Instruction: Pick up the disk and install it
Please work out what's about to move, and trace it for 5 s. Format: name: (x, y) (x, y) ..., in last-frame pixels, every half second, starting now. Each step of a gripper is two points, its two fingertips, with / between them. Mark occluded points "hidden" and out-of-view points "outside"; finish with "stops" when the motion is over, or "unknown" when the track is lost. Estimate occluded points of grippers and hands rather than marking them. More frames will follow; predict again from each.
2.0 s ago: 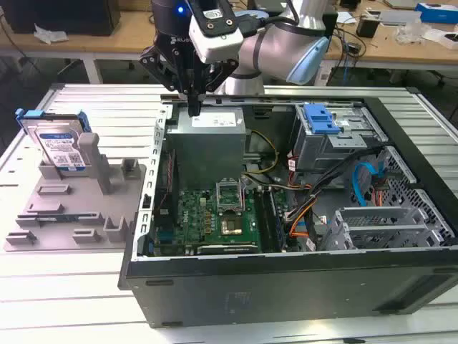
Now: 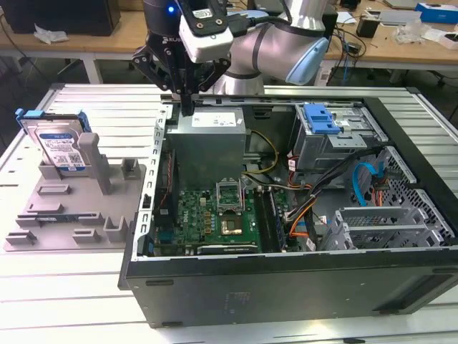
gripper: (191, 113)/(190, 113) (173, 113)/(172, 113) (156, 111)/(155, 111) (140, 109)/(140, 109) (122, 107)/(121, 107) (102, 105)/(102, 105) (87, 101)/(86, 101) (76, 98)/(76, 98) (65, 94)/(64, 94) (59, 92)/(58, 92) (58, 92)/(58, 92)

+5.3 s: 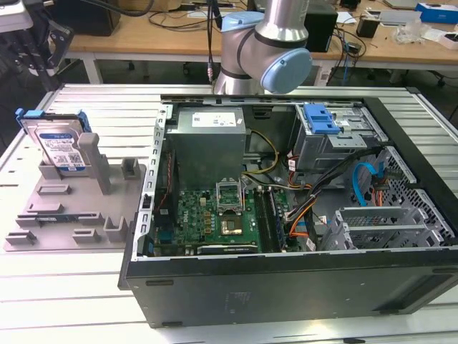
gripper: (58, 92)/(58, 92) (58, 91)/(57, 91) (58, 91)/(57, 91) (57, 91)/(57, 91) (57, 91)/(57, 91) (56, 91)/(56, 91) (62, 90)/(49, 92) (65, 88)/(44, 93) (64, 88)/(43, 94) stops

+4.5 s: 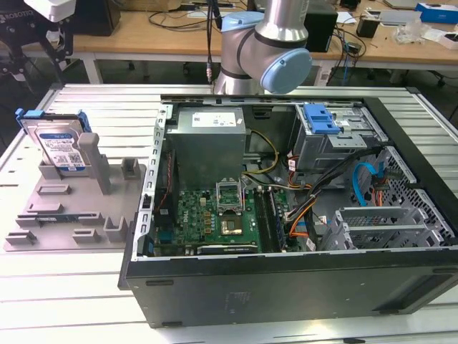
gripper: (65, 86)/(41, 95) (64, 86)/(41, 96) (62, 86)/(41, 97) (60, 85)/(41, 97) stops

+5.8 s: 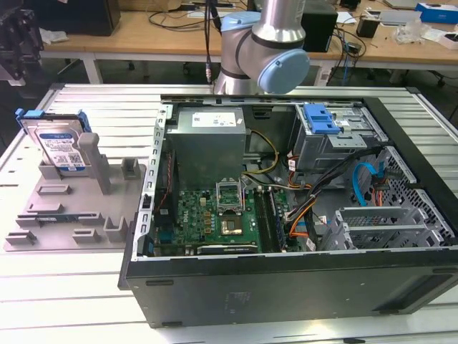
gripper: (46, 87)/(37, 101) (39, 87)/(29, 100) (38, 87)/(29, 101) (39, 89)/(30, 102) (39, 91)/(30, 104) (39, 94)/(30, 107) (40, 97)/(32, 110) (41, 100)/(33, 113) (42, 103)/(35, 117) (43, 105)/(35, 119) (43, 107)/(35, 121)

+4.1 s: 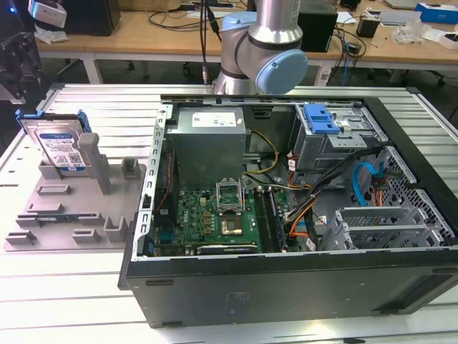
gripper: (43, 104)/(35, 117) (43, 105)/(35, 119) (42, 107)/(35, 121) (42, 109)/(34, 123) (43, 111)/(35, 125) (44, 112)/(36, 126) (45, 114)/(37, 128) stops

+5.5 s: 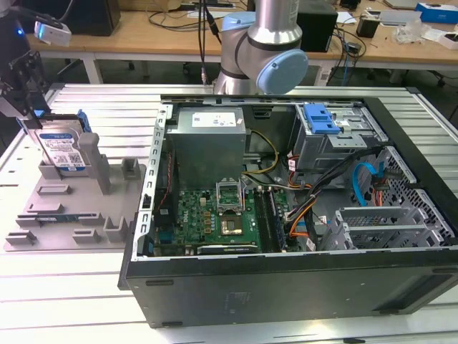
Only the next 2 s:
gripper: (48, 118)/(40, 132) (48, 119)/(41, 133) (48, 121)/(41, 135) (48, 125)/(43, 136) (49, 127)/(44, 138)

